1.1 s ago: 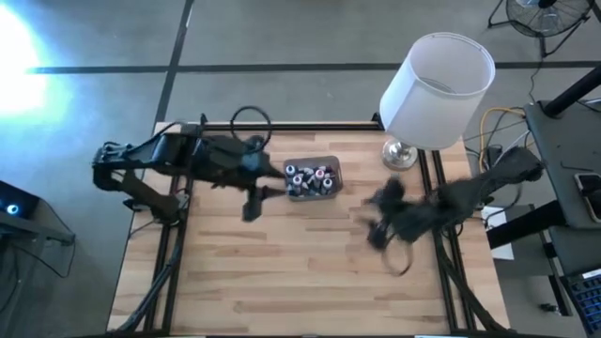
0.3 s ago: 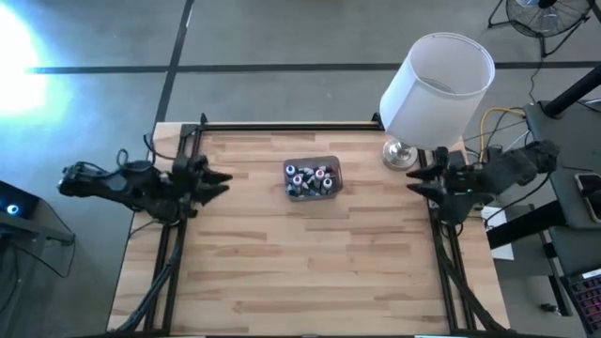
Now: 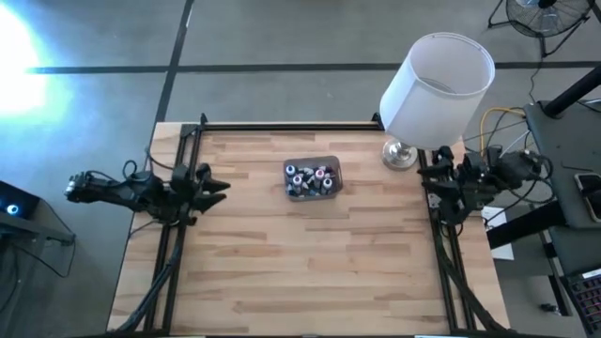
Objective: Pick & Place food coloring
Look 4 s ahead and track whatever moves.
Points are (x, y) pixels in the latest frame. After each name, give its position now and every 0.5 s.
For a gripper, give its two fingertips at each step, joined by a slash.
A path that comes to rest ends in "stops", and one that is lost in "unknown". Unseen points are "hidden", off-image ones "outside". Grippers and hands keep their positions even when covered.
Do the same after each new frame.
robot's left gripper: (233, 187)/(231, 194) (232, 193)/(230, 196) (237, 197)/(236, 202) (239, 197)/(238, 206) stops
robot's right gripper: (420, 186)/(416, 175) (410, 161)/(414, 154) (401, 169)/(405, 161) (400, 170)/(404, 161) (401, 170)/(405, 161) (391, 213)/(387, 202) (383, 216)/(380, 205) stops

